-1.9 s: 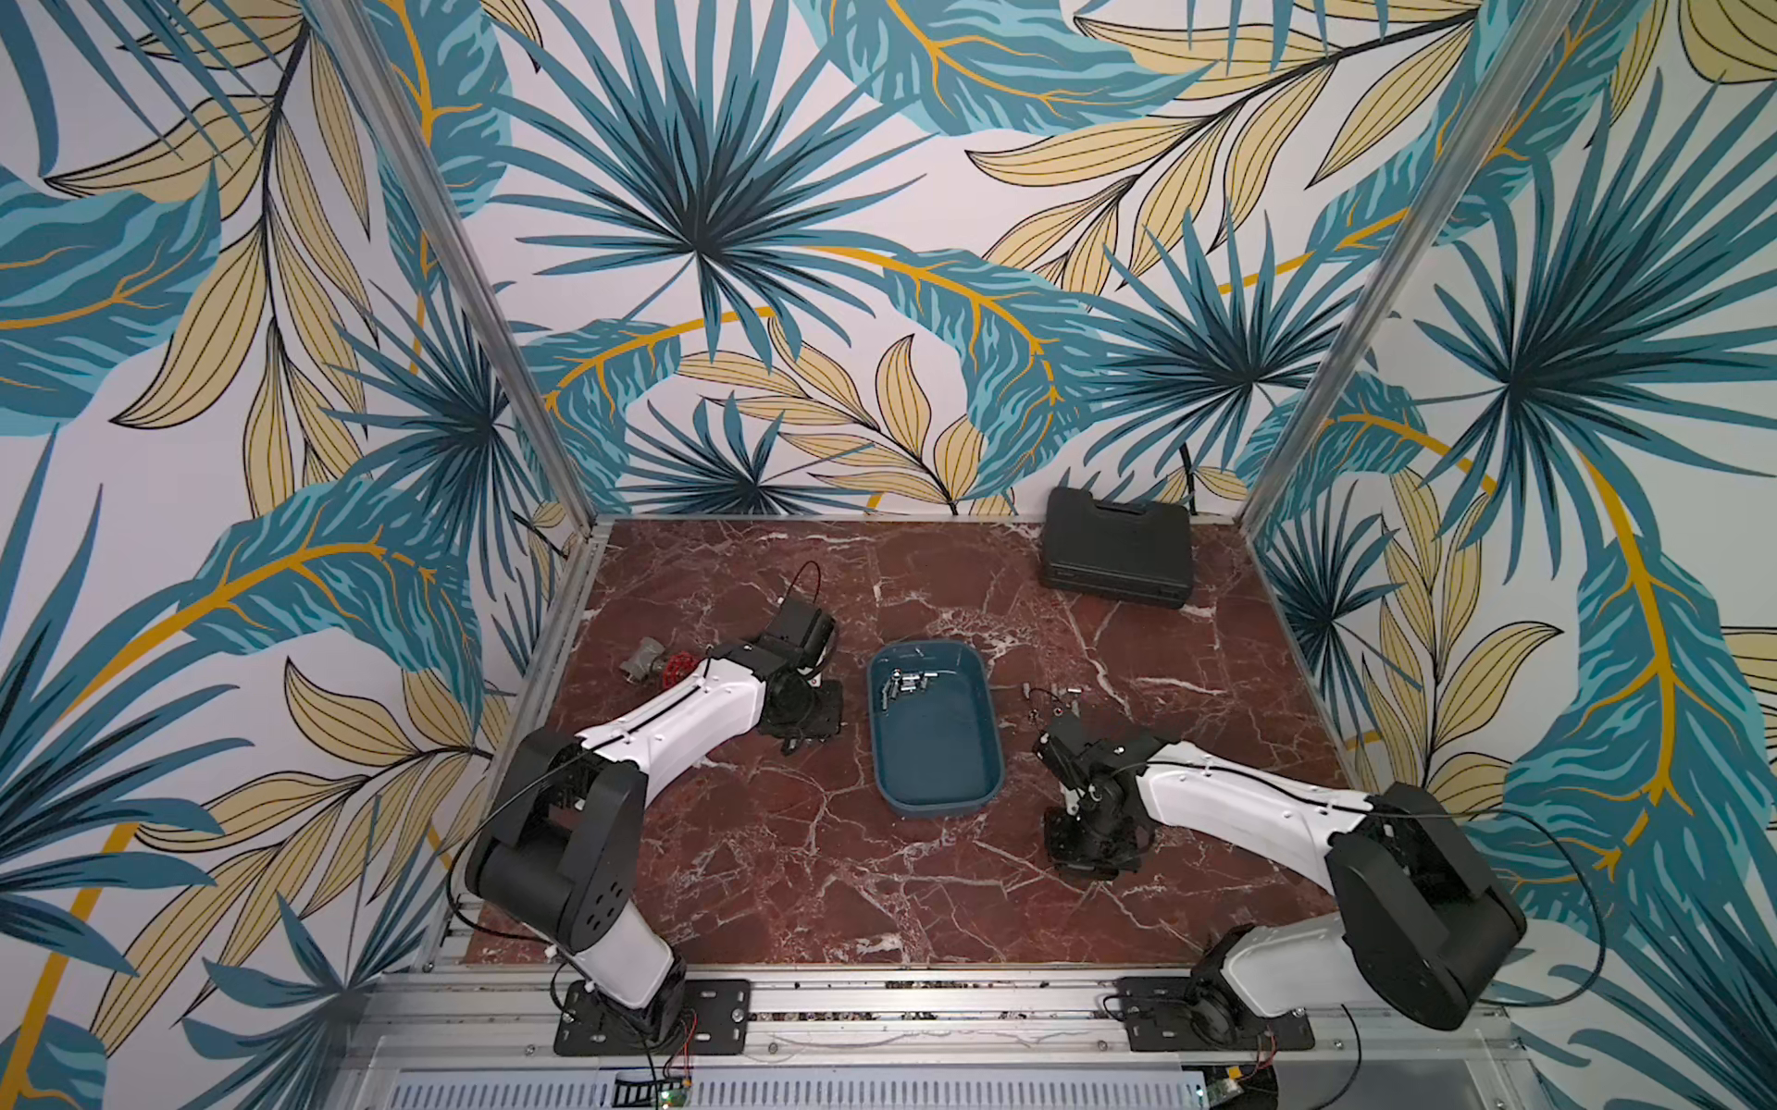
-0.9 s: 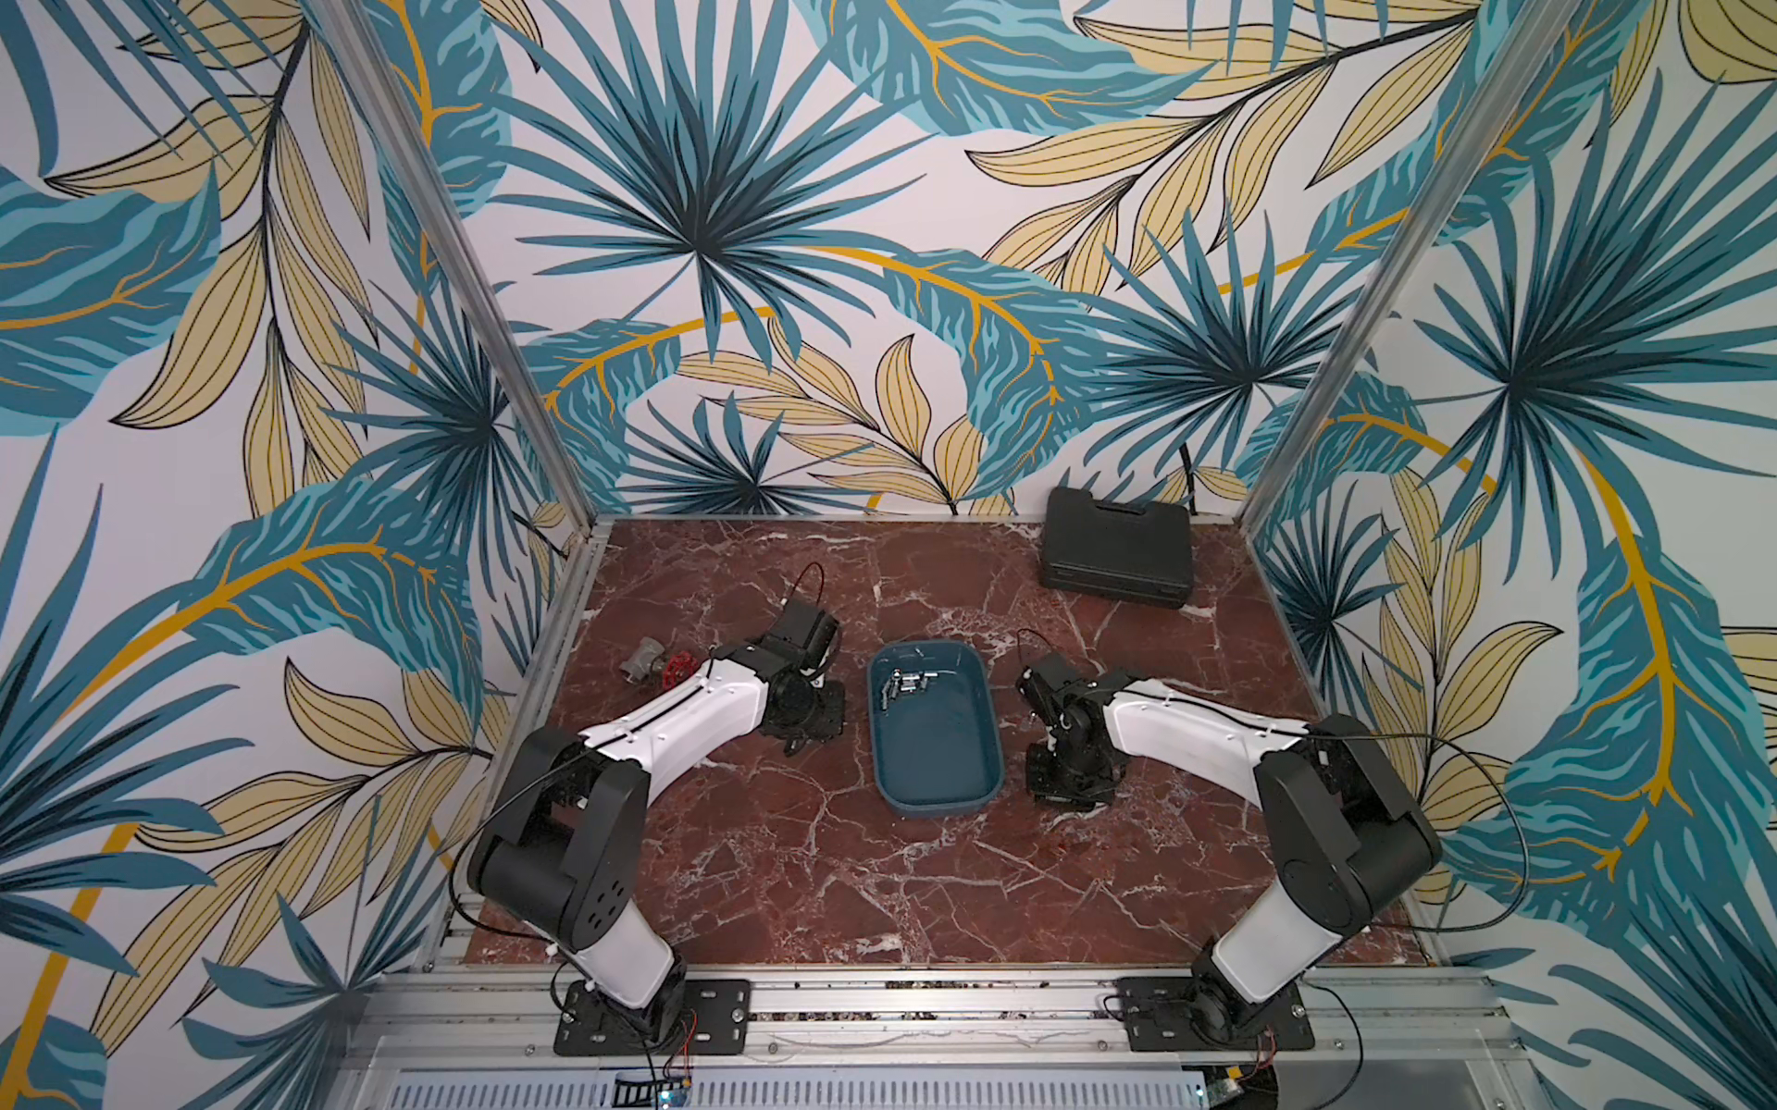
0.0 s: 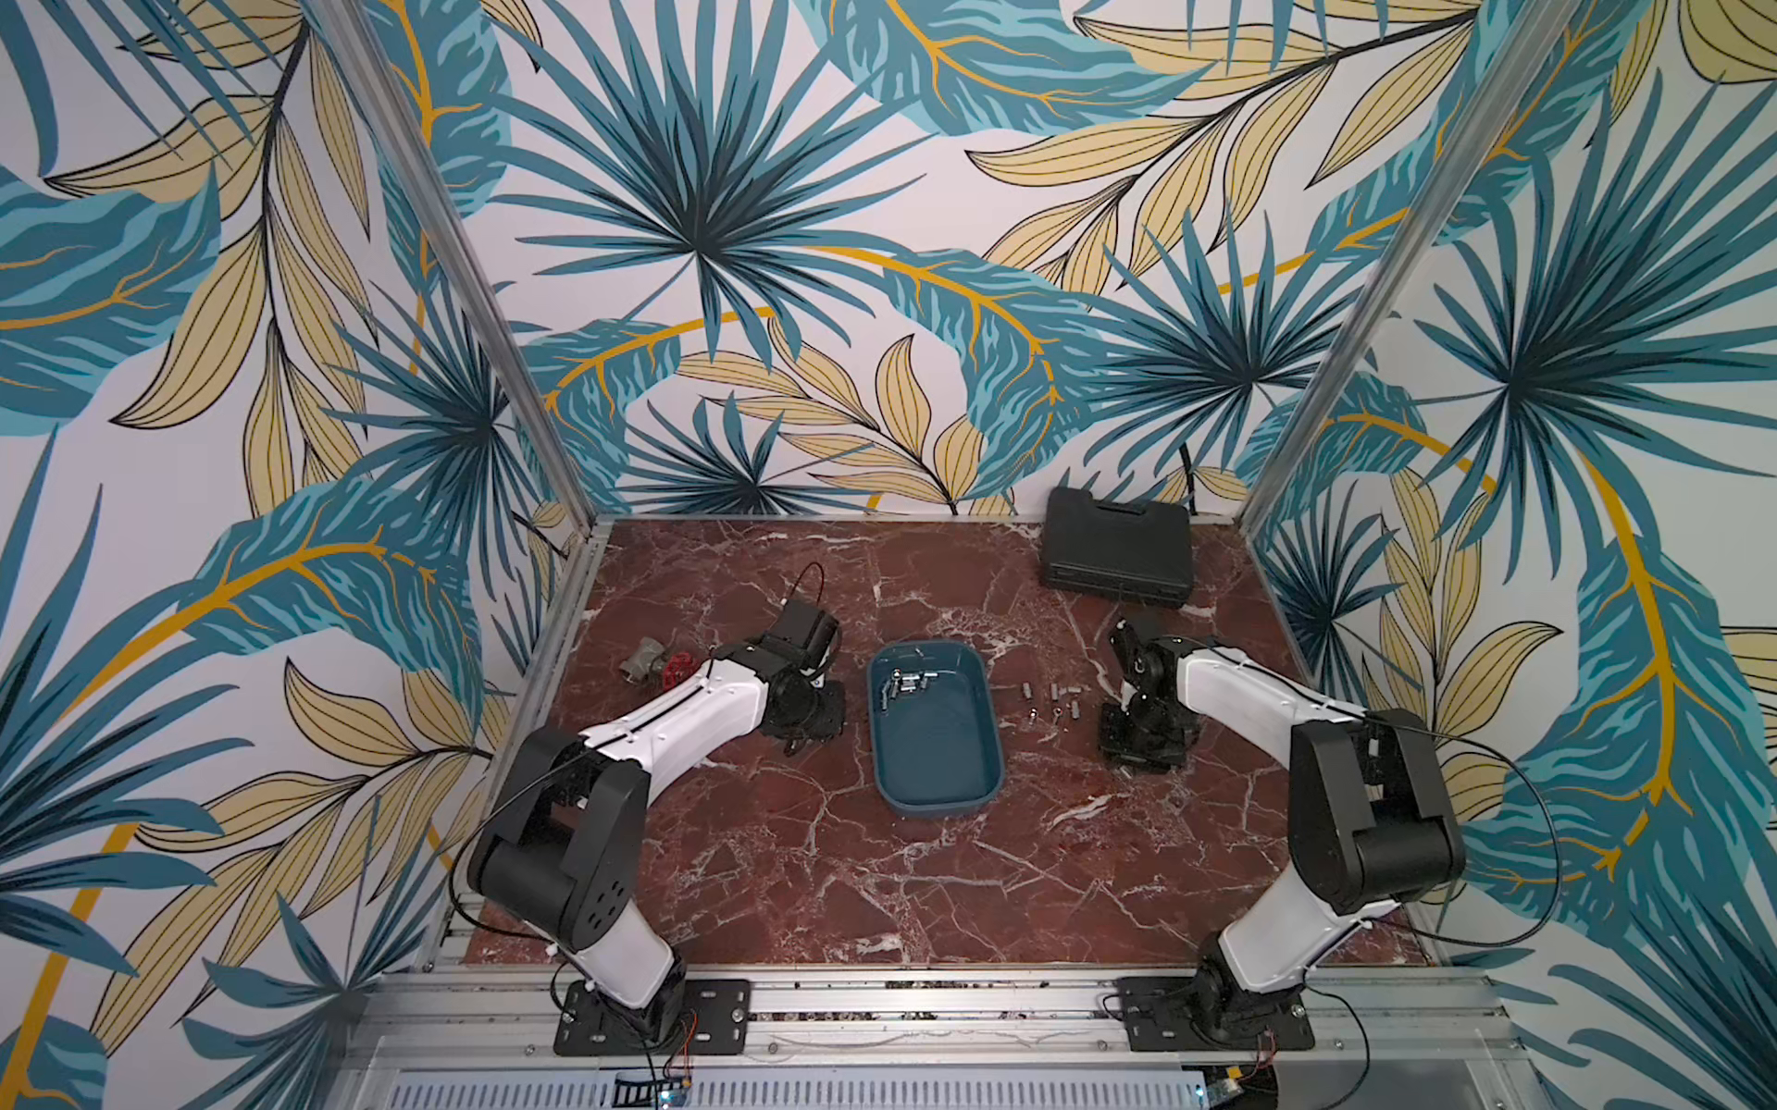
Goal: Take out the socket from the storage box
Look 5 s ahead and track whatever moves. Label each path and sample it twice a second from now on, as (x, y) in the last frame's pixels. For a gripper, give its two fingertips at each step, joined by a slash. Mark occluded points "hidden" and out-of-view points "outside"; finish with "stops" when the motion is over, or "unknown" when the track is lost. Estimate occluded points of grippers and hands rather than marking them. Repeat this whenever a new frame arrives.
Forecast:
left gripper: (797, 735)/(816, 738) (797, 735)/(816, 738) (797, 735)/(816, 738) (797, 735)/(816, 738) (797, 735)/(816, 738) (802, 730)/(822, 733) (839, 693)/(861, 696) (890, 688)/(913, 694) stops
right gripper: (1133, 755)/(1144, 752) (1138, 755)/(1149, 752) (1117, 738)/(1128, 735) (1081, 718)/(1092, 716) (1069, 716)/(1081, 713) (1069, 715)/(1088, 712) (1087, 705)/(1107, 703) stops

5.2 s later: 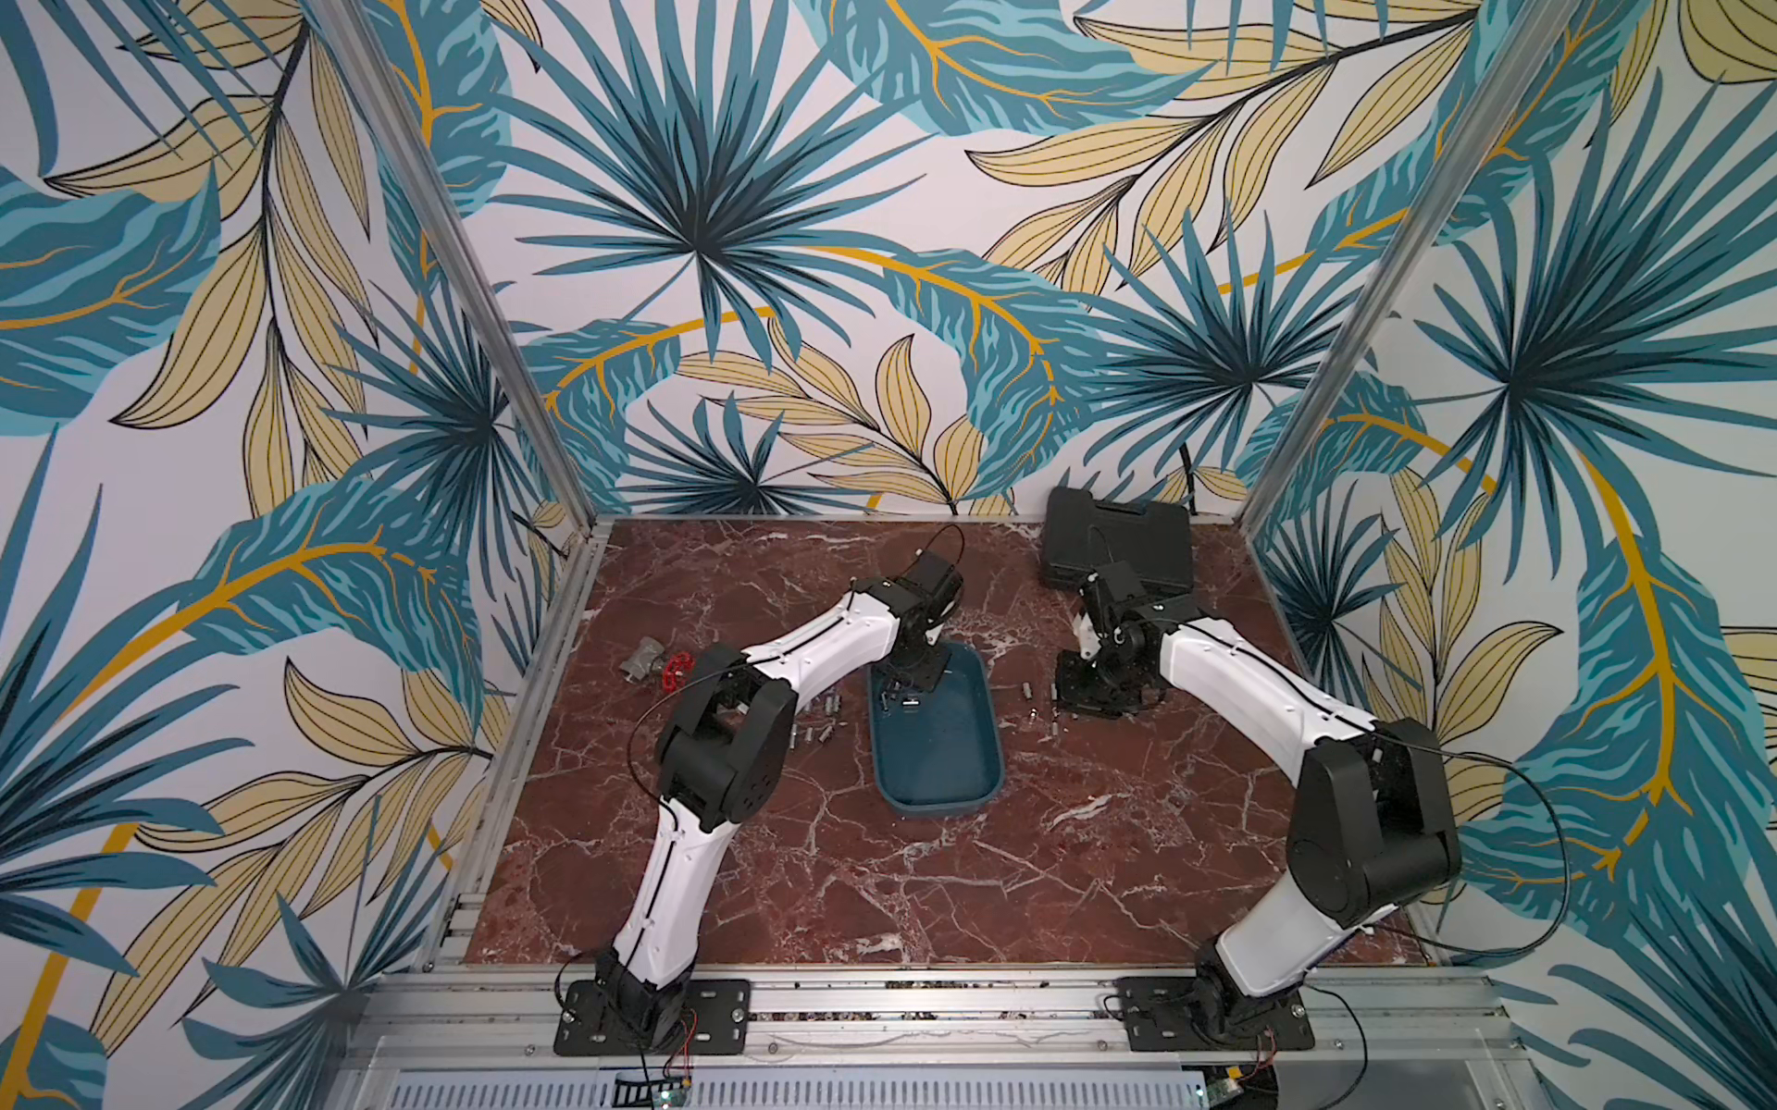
short silver socket: (908, 699) (911, 731) (914, 768) (916, 800) (916, 787) (914, 781) (914, 792) stops
left gripper: (902, 683)/(919, 688) (905, 706)/(924, 714) (900, 728)/(923, 736) (913, 704)/(932, 712) (915, 702)/(929, 709) (901, 692)/(913, 697) (814, 742)/(825, 745) stops
right gripper: (1086, 705)/(1105, 702) (1086, 705)/(1105, 702) (1085, 708)/(1105, 705) (1083, 708)/(1102, 705) (1083, 708)/(1102, 705) (1083, 708)/(1102, 705) (1083, 710)/(1102, 708) (1083, 710)/(1102, 708) (1083, 709)/(1102, 706) (1064, 698)/(1084, 695) (1009, 677)/(1028, 672)

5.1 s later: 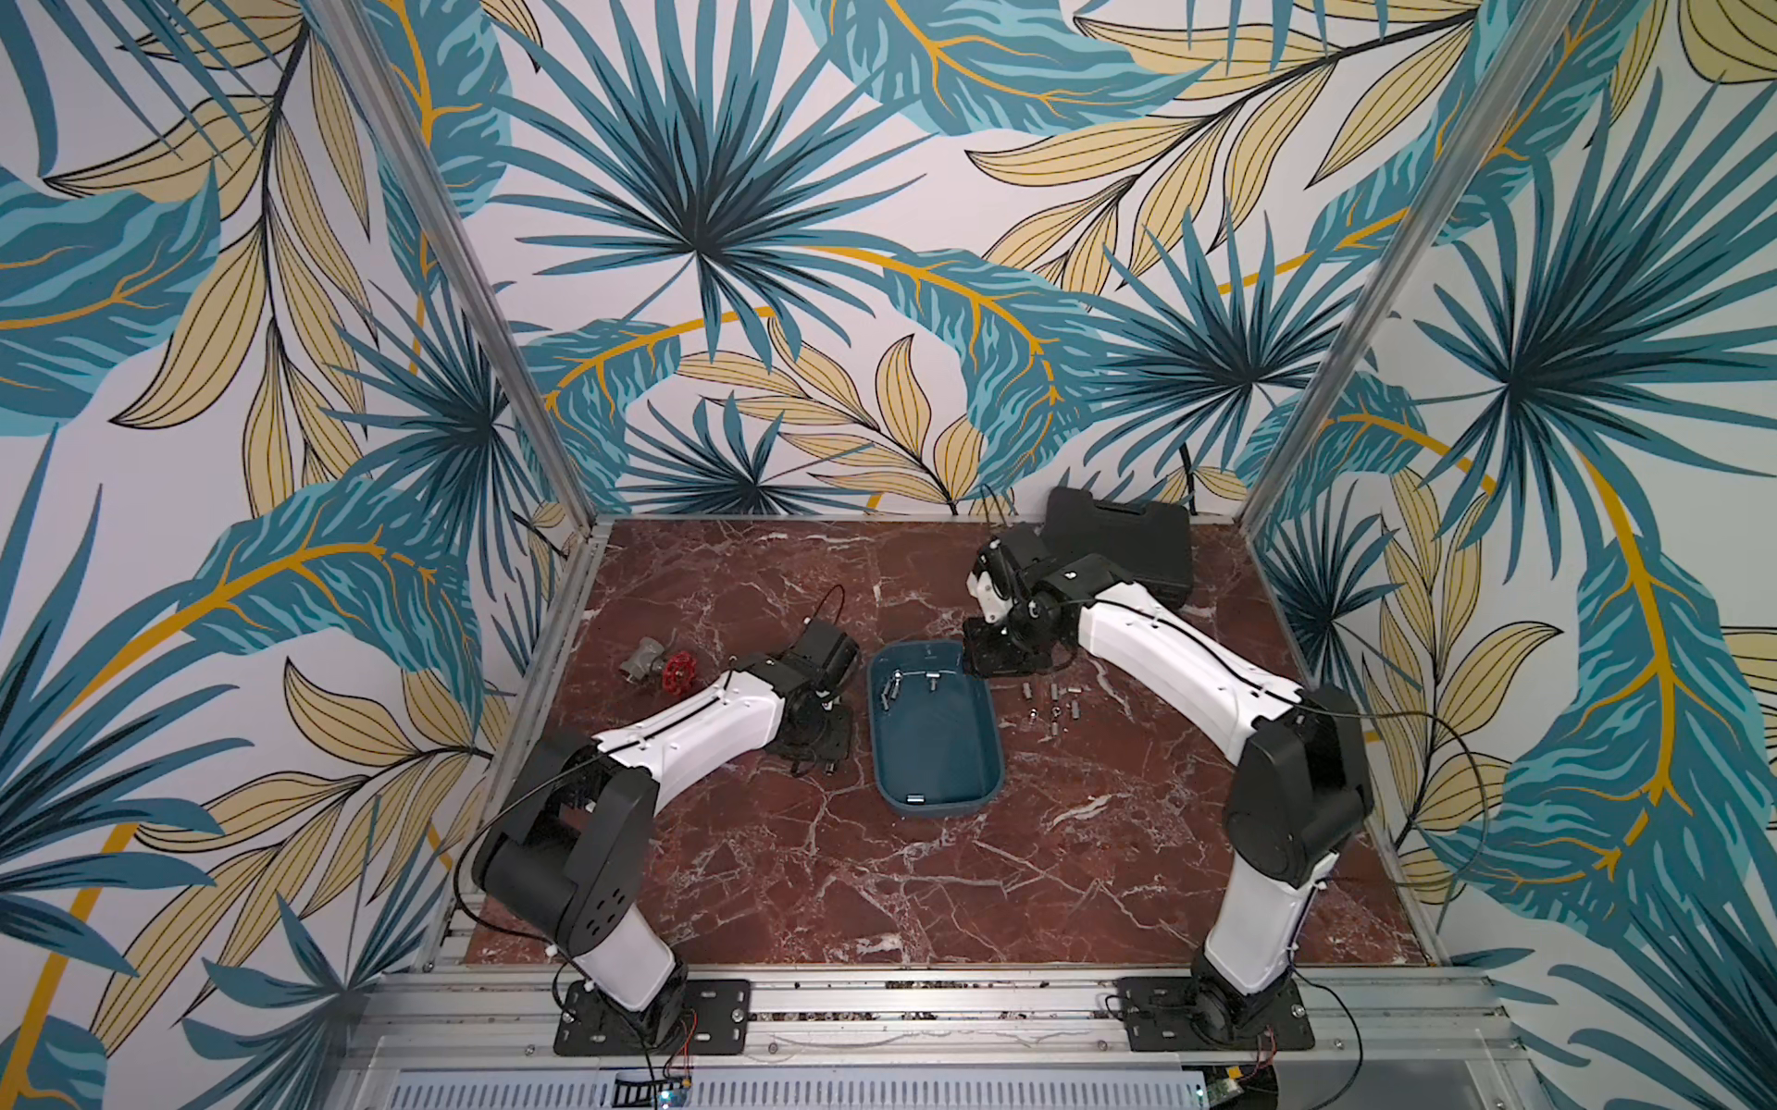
left gripper: (808, 755)/(827, 758) (814, 758)/(833, 760) (818, 762)/(838, 765) (821, 766)/(840, 769) (817, 766)/(836, 769) (813, 764)/(832, 767) (811, 756)/(830, 759) (811, 749)/(830, 752) (811, 746)/(830, 749) (813, 742)/(832, 745) (849, 712)/(870, 716)
right gripper: (994, 672)/(1013, 666) (930, 680)/(950, 674) (915, 681)/(931, 676) (904, 682)/(918, 677) (912, 678)/(925, 674) (947, 682)/(958, 679) (1056, 717)/(1067, 714) (1048, 731)/(1059, 728) (1041, 735)/(1052, 733) (1043, 731)/(1061, 729) (1049, 721)/(1069, 718)

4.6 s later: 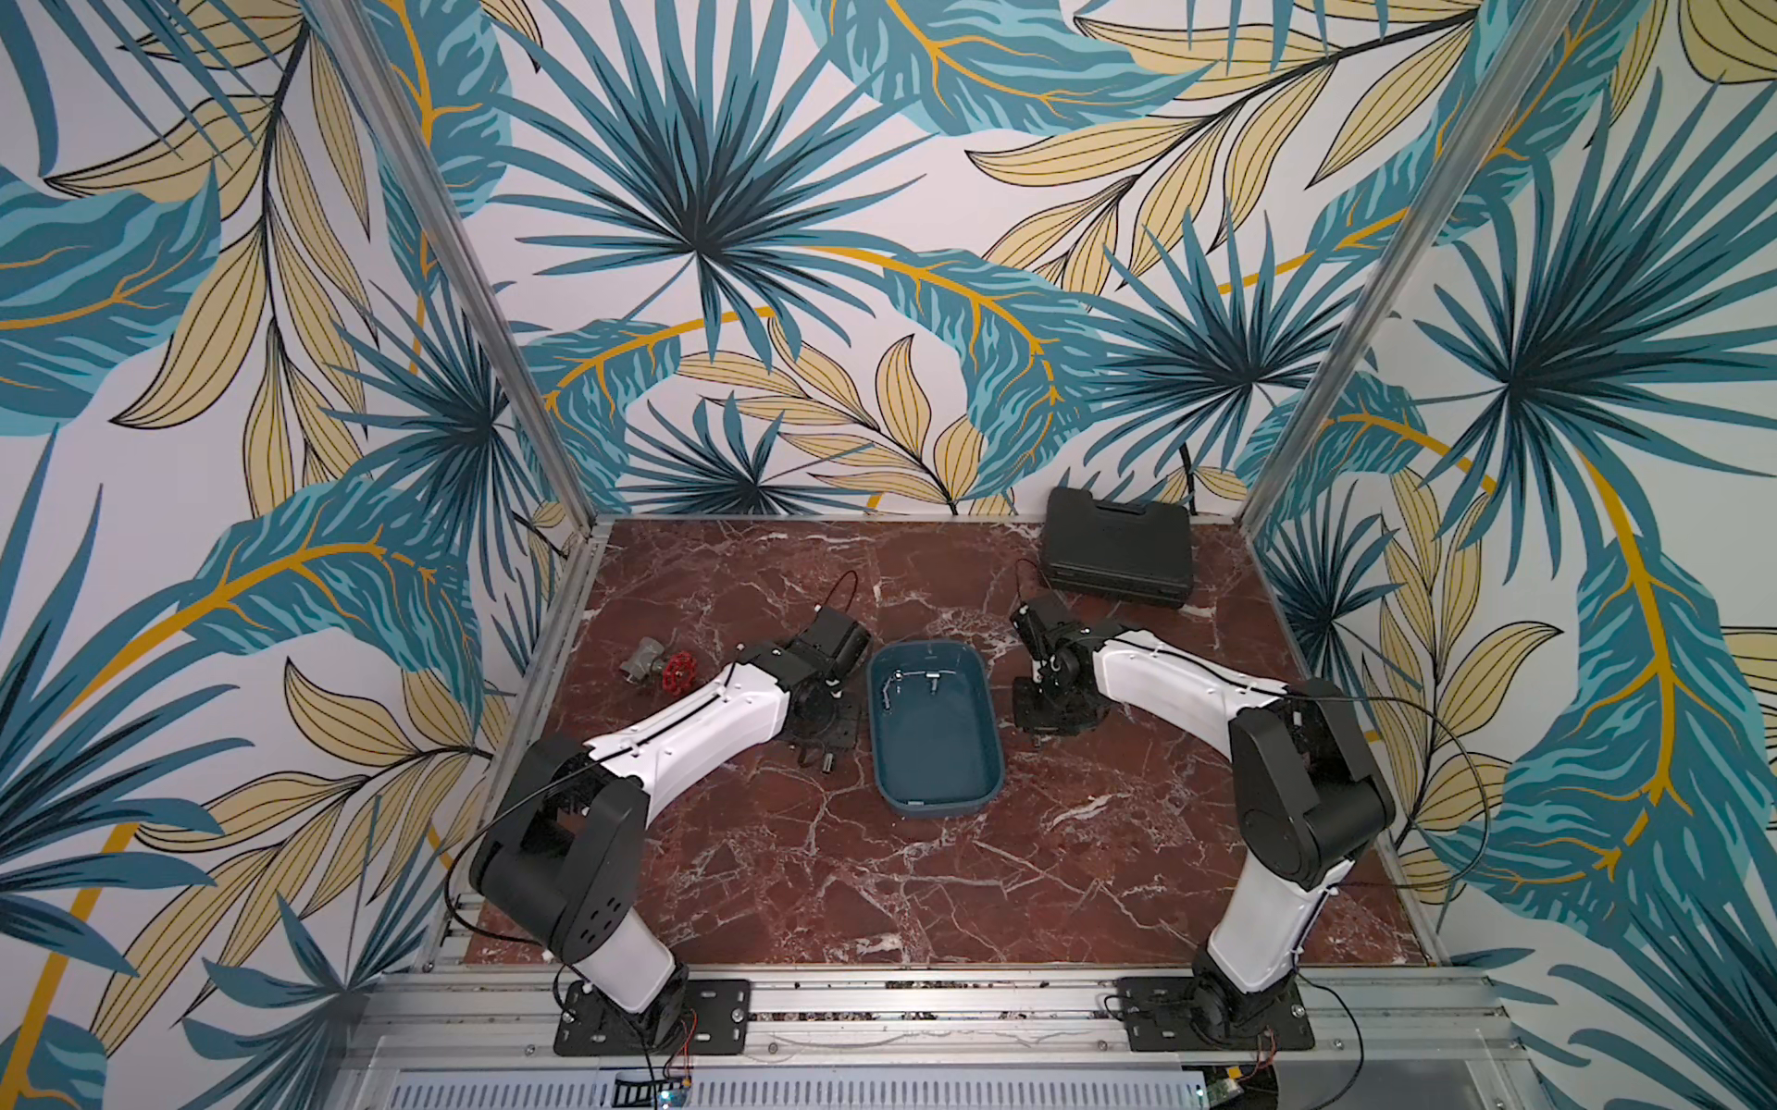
left gripper: (814, 741)/(833, 744) (862, 701)/(884, 706) (890, 679)/(911, 685) (894, 678)/(911, 683) (899, 674)/(912, 678) (868, 673)/(879, 676) (799, 724)/(810, 726) (797, 755)/(808, 758) stops

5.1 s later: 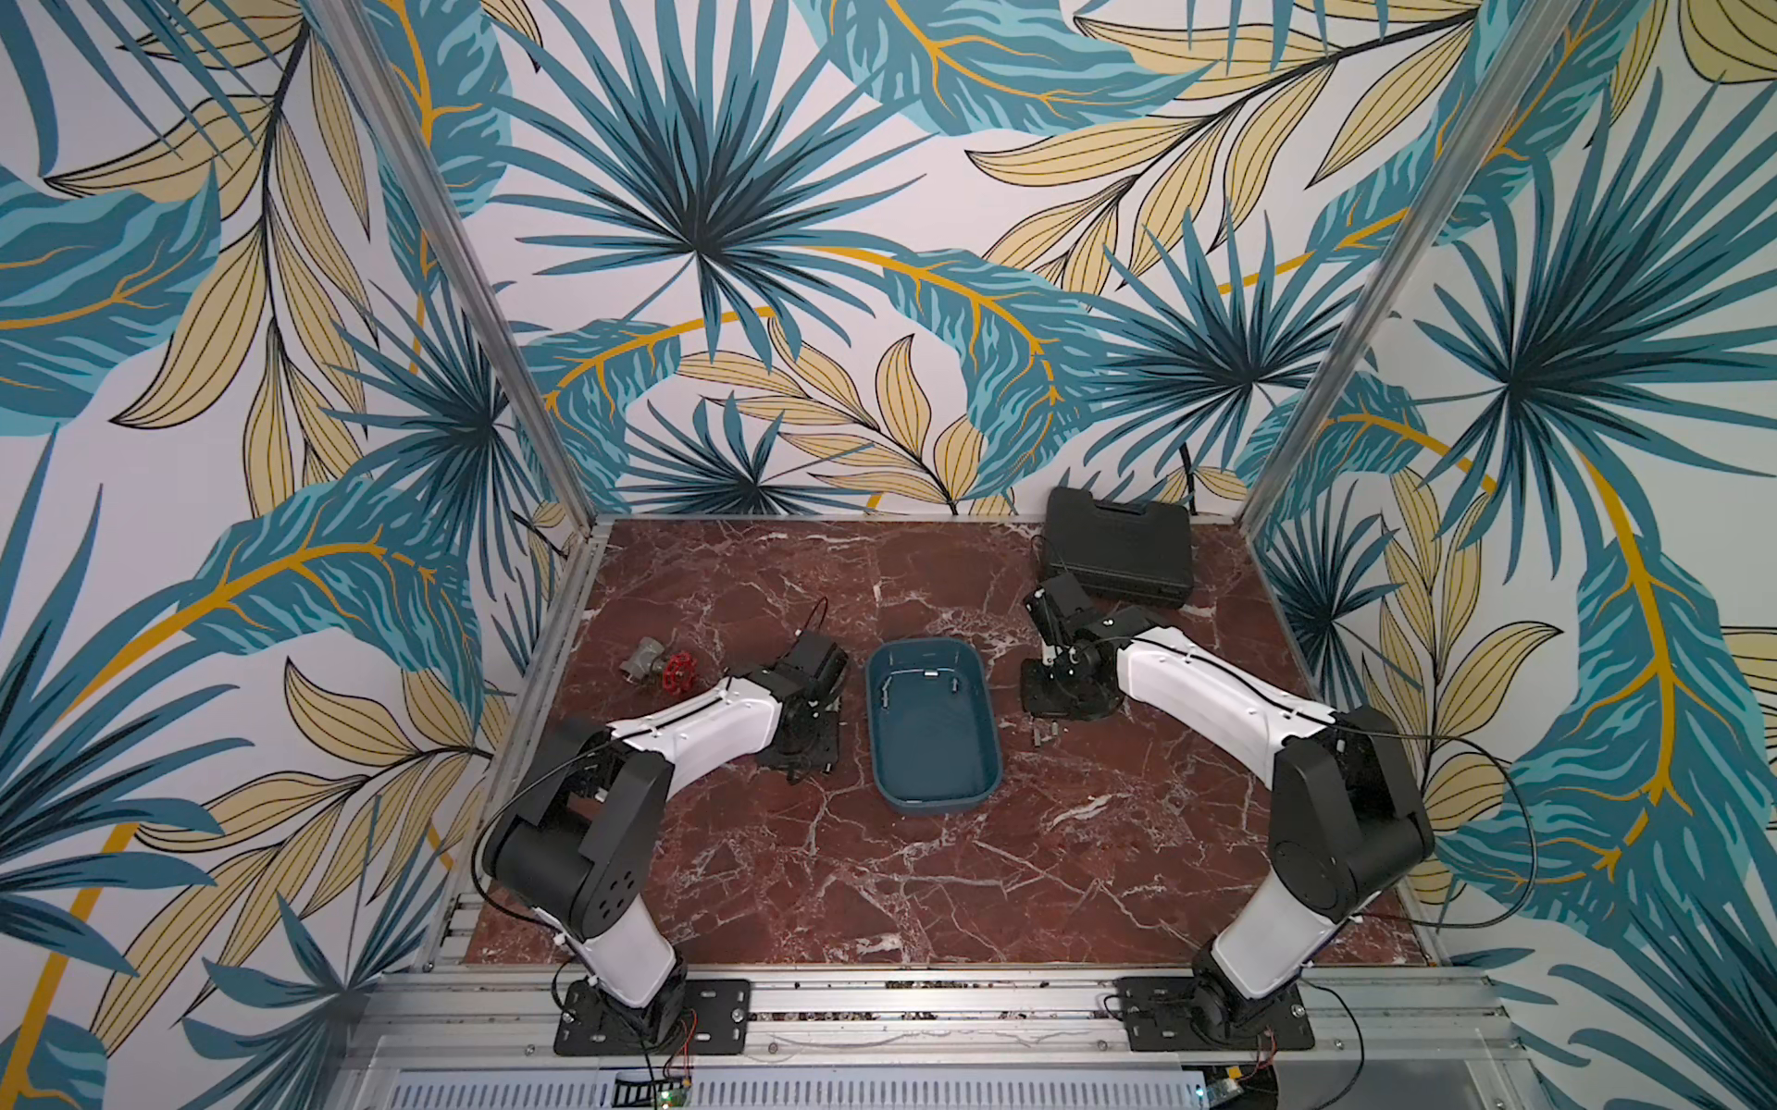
right gripper: (1052, 713)/(1072, 710) (1052, 713)/(1072, 710) (1052, 713)/(1072, 710) (1052, 713)/(1072, 710) (1052, 713)/(1072, 710) (1052, 713)/(1072, 710) (1052, 713)/(1072, 710) (1052, 713)/(1071, 710) (1050, 711)/(1070, 709) (1025, 700)/(1045, 697) (970, 682)/(989, 677)

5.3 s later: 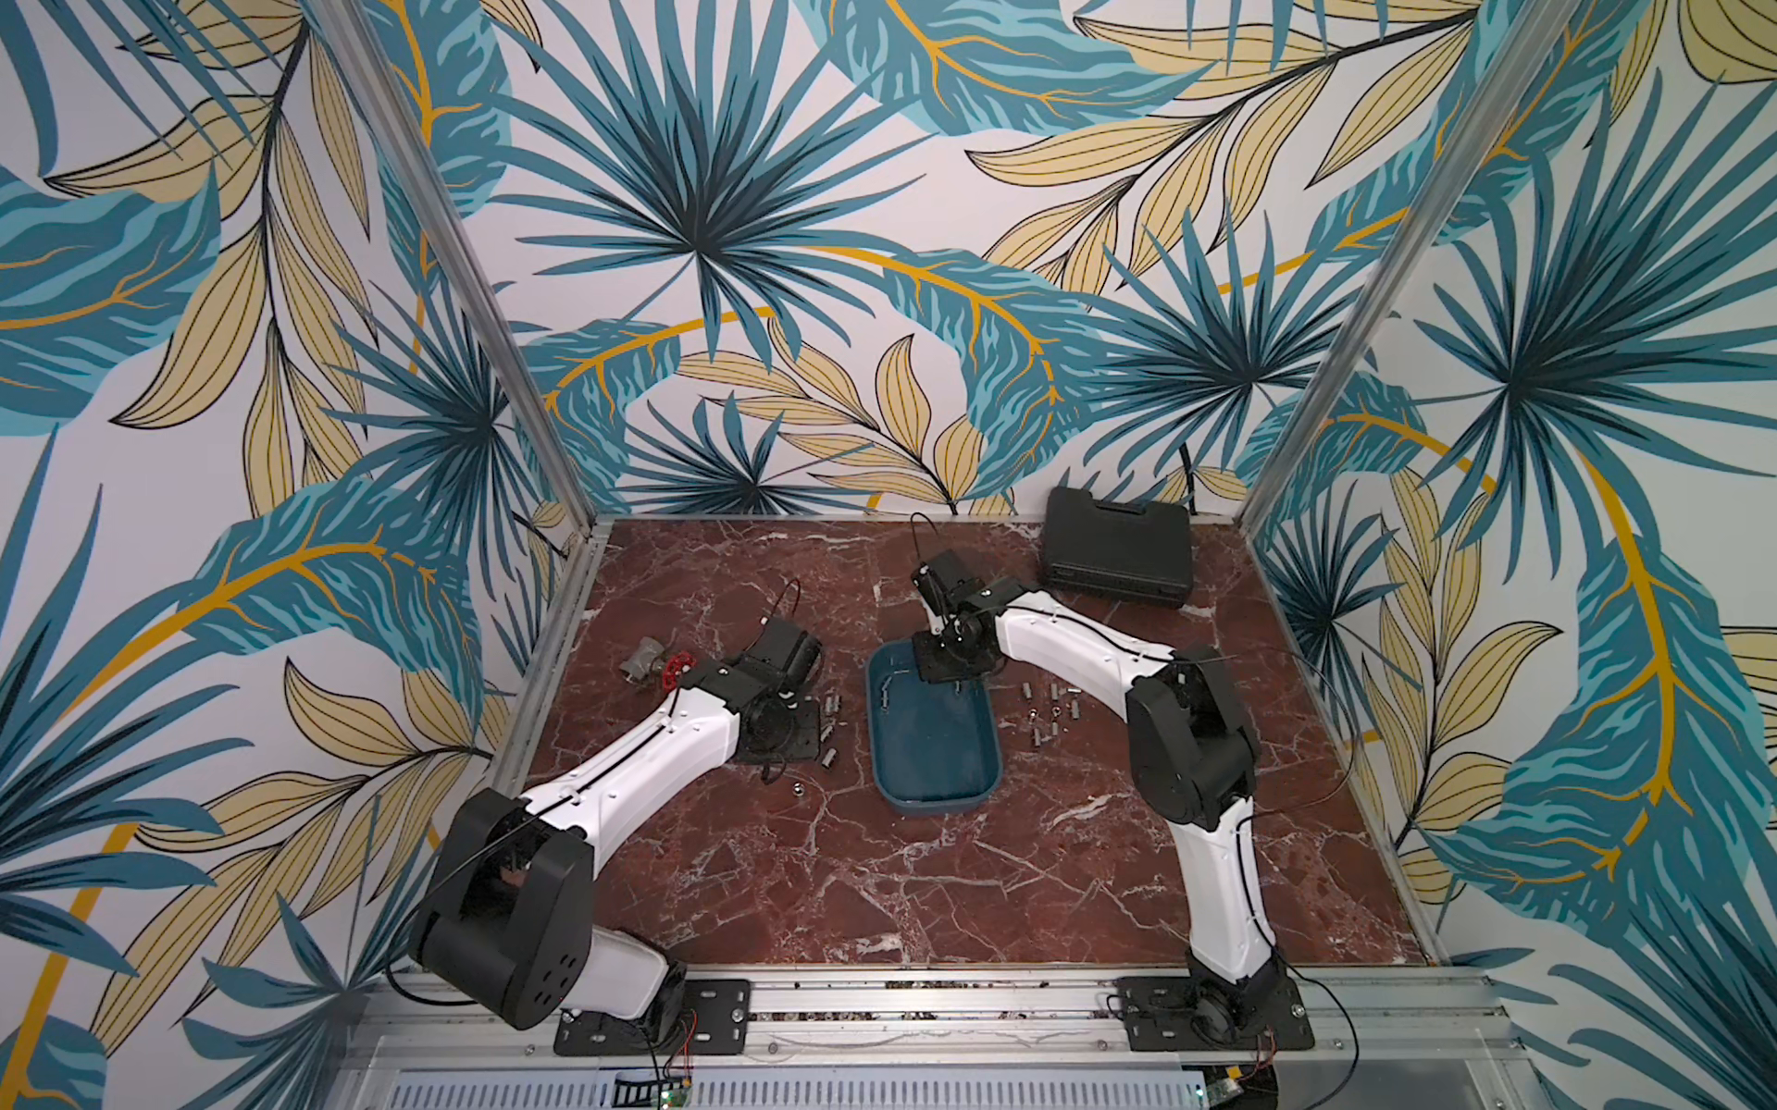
right gripper: (941, 677)/(961, 672) (936, 677)/(947, 672) (992, 696)/(1003, 692) (1049, 716)/(1060, 712) (1084, 731)/(1095, 729) (1083, 738)/(1095, 735) (1080, 738)/(1093, 735) (1080, 739)/(1096, 737) (1080, 741)/(1099, 738) (1091, 759)/(1111, 756) (1091, 777)/(1111, 774)

